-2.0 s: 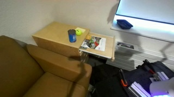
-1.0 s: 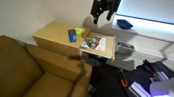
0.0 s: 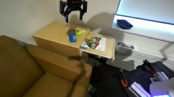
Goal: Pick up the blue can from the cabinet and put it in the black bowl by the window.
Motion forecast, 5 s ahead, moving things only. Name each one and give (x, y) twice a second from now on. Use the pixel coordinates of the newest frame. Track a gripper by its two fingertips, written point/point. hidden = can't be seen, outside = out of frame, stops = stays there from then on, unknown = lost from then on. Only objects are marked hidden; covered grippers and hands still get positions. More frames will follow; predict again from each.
gripper: (80, 19)/(68, 22) (77, 19)/(65, 21) (78, 27)/(67, 27) (77, 29)/(66, 28) (74, 23)/(64, 22) (77, 24)/(67, 24) (78, 27)/(68, 27) (78, 28)/(68, 28) (77, 30)/(68, 30) (76, 33)/(67, 32) (78, 32)/(69, 31)

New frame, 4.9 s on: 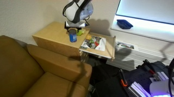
blue can: (73, 36) (73, 36) (73, 36) (74, 36) (74, 36) (79, 26) (89, 12) (96, 11) (110, 11) (124, 11) (126, 11)
gripper: (77, 32)/(68, 31) (78, 34)/(69, 34) (78, 34)/(69, 33) (78, 34)/(69, 34) (77, 34)/(70, 34) (82, 25)/(74, 25) (97, 8)/(88, 6) (97, 10)/(88, 9) (112, 11)/(104, 10) (129, 10)/(122, 8) (130, 11)/(124, 8)

